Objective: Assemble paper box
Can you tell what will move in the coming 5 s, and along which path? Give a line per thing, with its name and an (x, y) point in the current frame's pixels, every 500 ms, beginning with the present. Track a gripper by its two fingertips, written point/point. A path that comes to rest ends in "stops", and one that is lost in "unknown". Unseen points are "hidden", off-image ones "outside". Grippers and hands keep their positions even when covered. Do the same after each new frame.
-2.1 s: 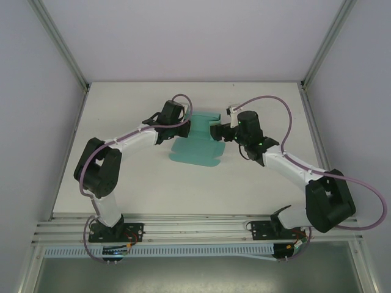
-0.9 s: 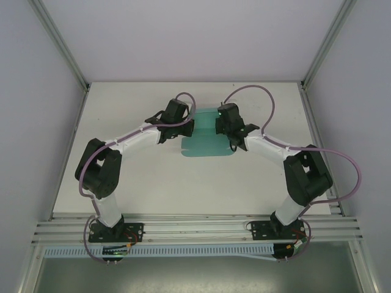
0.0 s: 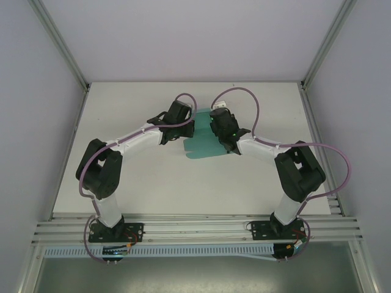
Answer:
teal paper box: (208, 132) (207, 131) (203, 135) (199, 139) (182, 157) (183, 157) (187, 155) (191, 154) (192, 156) (190, 156) (188, 155)
robot's left gripper: (189, 125)/(190, 125) (190, 121)/(191, 121) (185, 124)/(186, 124) (186, 125)/(187, 126) (180, 139)/(181, 139) (180, 144)/(181, 147) (185, 137)/(188, 146) (188, 136)/(191, 143) (191, 141)/(191, 141) (188, 140)/(188, 141) (186, 142)/(186, 142)
robot's right gripper: (224, 117)/(225, 116) (227, 114)/(228, 114) (216, 121)/(232, 116) (225, 118)/(247, 114) (246, 124)/(268, 125) (246, 131)/(269, 131) (245, 132)/(267, 132) stops

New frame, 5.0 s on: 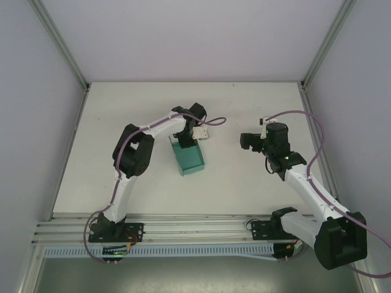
teal paper box: (188, 155) (190, 144) (196, 125) (200, 121) (198, 120) (198, 116) (196, 125) (197, 139) (196, 153) (196, 162) (196, 162)
robot's left gripper: (186, 142)/(186, 142) (187, 118)/(188, 119) (186, 97)/(186, 97) (185, 98)/(185, 98) (182, 98)/(183, 98) (181, 93)/(182, 93) (187, 104)/(187, 105) (193, 116)/(193, 116) (201, 141)/(201, 142) (203, 133)/(204, 150) (170, 86)/(189, 97)
robot's right gripper: (245, 134)/(267, 133) (243, 133)/(264, 133) (215, 120)/(233, 122) (215, 113)/(219, 114) (217, 112)/(218, 112) (216, 108)/(217, 108) (212, 113)/(222, 115) (213, 116)/(233, 119) (252, 127)/(271, 135) (253, 132)/(273, 139) (224, 133)/(242, 127)

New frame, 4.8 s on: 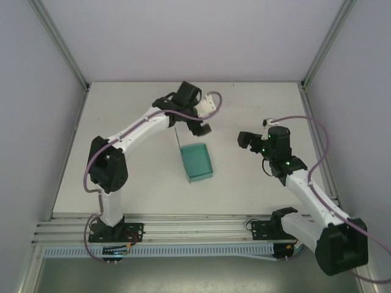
teal paper box: (196, 162) (196, 162) (196, 151) (197, 140) (197, 132) (200, 133) (203, 133) (203, 132) (203, 128) (202, 120) (205, 121)
robot's left gripper: (198, 105)/(208, 125) (141, 115)/(162, 115) (135, 125)/(156, 123) (131, 127)/(153, 125) (133, 127)/(154, 124) (158, 124)/(175, 130) (176, 109)/(185, 121) (184, 119)/(185, 121) (185, 116)/(185, 116) (189, 108)/(189, 108) (191, 110)/(191, 110)
robot's right gripper: (242, 133)/(262, 135) (200, 141)/(206, 124) (193, 149)/(193, 140) (196, 144)/(197, 144) (218, 145)/(218, 145) (212, 136)/(227, 137) (218, 117)/(234, 110) (220, 120)/(223, 117) (221, 116)/(222, 116) (220, 109)/(220, 109) (220, 112)/(220, 112)

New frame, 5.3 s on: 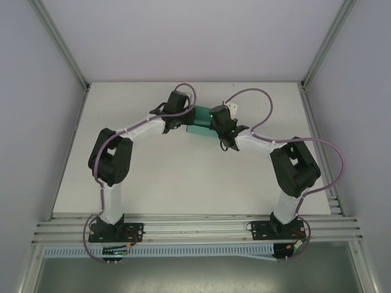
teal paper box: (203, 121) (203, 132) (205, 139) (205, 139) (205, 138) (205, 137) (203, 138) (201, 140) (200, 139) (199, 136) (208, 135)
robot's left gripper: (193, 114)/(193, 114) (190, 128)/(193, 129) (181, 139)/(198, 141) (171, 126)/(190, 124) (182, 135)/(197, 132) (189, 137)/(197, 135) (190, 134)/(194, 134) (186, 138)/(188, 136) (186, 138)/(187, 137) (176, 127)/(187, 127) (199, 123)/(209, 144)
robot's right gripper: (221, 117)/(221, 117) (221, 125)/(221, 126) (223, 138)/(223, 138) (222, 140)/(223, 140) (222, 142)/(223, 142) (217, 147)/(234, 145) (222, 140)/(241, 140) (215, 132)/(231, 137) (204, 134)/(213, 139) (206, 129)/(210, 131) (222, 128)/(225, 134)

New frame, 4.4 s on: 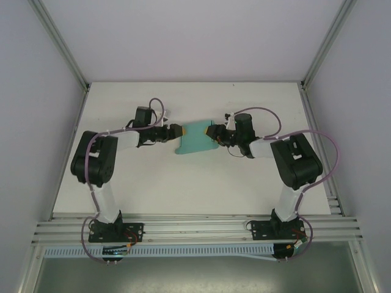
teal paper box: (197, 137) (206, 135) (215, 134) (216, 134) (216, 134) (206, 137) (203, 146) stops
robot's left gripper: (179, 134)/(186, 131) (196, 121)/(208, 141) (203, 126)/(208, 146) (207, 126)/(211, 139) (206, 130)/(209, 139) (196, 136)/(198, 144) (197, 144)/(198, 151) (196, 144)/(197, 152) (196, 144)/(197, 152) (195, 142)/(197, 150) (197, 136)/(201, 149)
robot's right gripper: (205, 130)/(209, 132) (220, 128)/(223, 133) (226, 126)/(229, 133) (225, 128)/(228, 136) (225, 118)/(232, 137) (248, 111)/(268, 117) (223, 130)/(238, 124) (216, 133)/(223, 129) (219, 134)/(219, 134) (217, 131)/(217, 131) (217, 136)/(217, 136)

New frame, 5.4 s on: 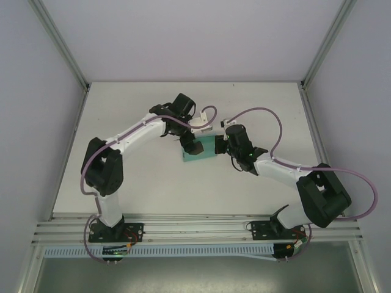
teal paper box: (200, 148) (199, 148) (199, 149) (198, 149) (197, 150) (196, 150) (197, 150) (198, 154) (198, 167) (200, 164) (203, 153)
robot's left gripper: (195, 129)/(202, 148) (180, 133)/(186, 142) (178, 134)/(183, 142) (177, 135)/(182, 142) (173, 138)/(177, 143) (176, 140)/(176, 140) (179, 139)/(179, 139) (179, 140)/(179, 140) (179, 157)/(179, 157) (182, 155)/(182, 155) (184, 143)/(185, 143)
robot's right gripper: (217, 136)/(217, 136) (216, 136)/(216, 136) (215, 136)/(215, 136) (214, 136)/(214, 136) (213, 136)/(213, 136) (212, 136)/(212, 136) (213, 137)/(213, 137) (213, 139)/(213, 139) (212, 149)/(212, 149) (214, 146)/(214, 146) (216, 133)/(216, 133)

